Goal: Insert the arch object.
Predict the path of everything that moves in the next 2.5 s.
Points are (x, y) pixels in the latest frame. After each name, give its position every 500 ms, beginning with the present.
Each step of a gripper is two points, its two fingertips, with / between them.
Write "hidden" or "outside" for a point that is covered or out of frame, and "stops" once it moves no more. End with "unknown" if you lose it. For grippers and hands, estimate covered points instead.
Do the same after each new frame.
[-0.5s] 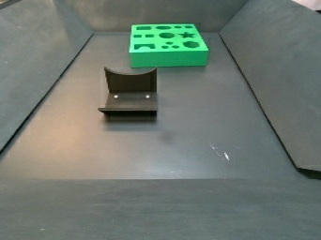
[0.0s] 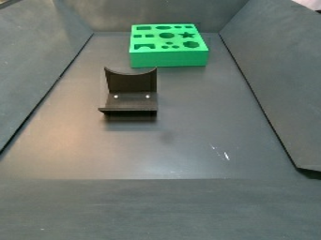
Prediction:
green arch block: hidden (153, 2) (142, 11) (145, 22) (146, 29) (144, 30)
robot gripper: outside outside (143, 10)/(130, 5) (143, 23)/(133, 16) (140, 30)/(137, 22) (137, 30)/(138, 23)

